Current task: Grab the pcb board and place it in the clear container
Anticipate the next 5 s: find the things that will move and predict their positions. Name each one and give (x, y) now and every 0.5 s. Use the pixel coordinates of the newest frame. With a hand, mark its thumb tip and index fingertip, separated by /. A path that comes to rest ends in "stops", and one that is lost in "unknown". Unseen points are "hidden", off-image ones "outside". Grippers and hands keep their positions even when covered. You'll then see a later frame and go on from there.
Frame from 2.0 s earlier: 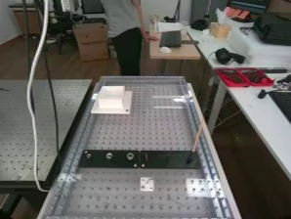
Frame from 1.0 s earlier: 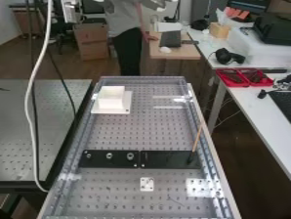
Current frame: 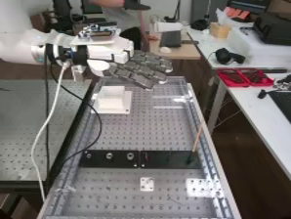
grey and white robot hand: (151, 89)/(164, 82) (153, 116)/(166, 109) (155, 142)/(168, 137) (160, 157)/(173, 151) (167, 163)/(178, 158) (169, 169)/(181, 163) (169, 173)/(181, 167) (171, 175)/(183, 169) (172, 175)/(183, 169) (172, 177)/(183, 171) (172, 179)/(183, 173)
human hand in black glove on the left: (144, 5)/(151, 8) (145, 14)/(152, 16) (147, 22)/(154, 24) (148, 29)/(156, 30) (150, 32)/(157, 34) (151, 34)/(158, 36) (151, 36)/(158, 37) stops

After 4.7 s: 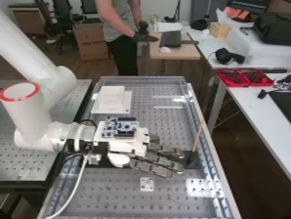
grey and white robot hand: (171, 178)/(182, 172) (173, 179)/(183, 173) (174, 180)/(185, 173) (176, 176)/(188, 170) (175, 150)/(187, 143) (173, 81)/(181, 74) (180, 86)/(187, 81) (187, 91)/(193, 87) (187, 96)/(193, 91) (188, 82)/(195, 78) (165, 78)/(176, 72)
human hand in black glove on the left: (151, 37)/(159, 39) (152, 37)/(159, 40) (152, 38)/(160, 40) (153, 35)/(160, 36) (151, 18)/(158, 18) (152, 11)/(159, 11) (155, 15)/(162, 16) (157, 20)/(165, 21) (157, 20)/(165, 22) (149, 4)/(156, 6) outside
bare human hand on the right: (148, 42)/(159, 40) (148, 42)/(159, 40) (148, 42)/(159, 40) (148, 42)/(159, 40) (148, 42)/(159, 40) (148, 42)/(159, 40) (148, 42)/(159, 40) (148, 42)/(159, 40) (148, 42)/(159, 40) (161, 40)/(172, 37) (161, 40)/(172, 37)

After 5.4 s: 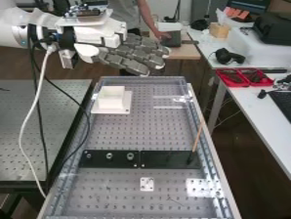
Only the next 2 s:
grey and white robot hand: (146, 75)/(161, 67) (142, 58)/(158, 48) (141, 52)/(157, 41) (141, 54)/(158, 43) (141, 55)/(158, 45)

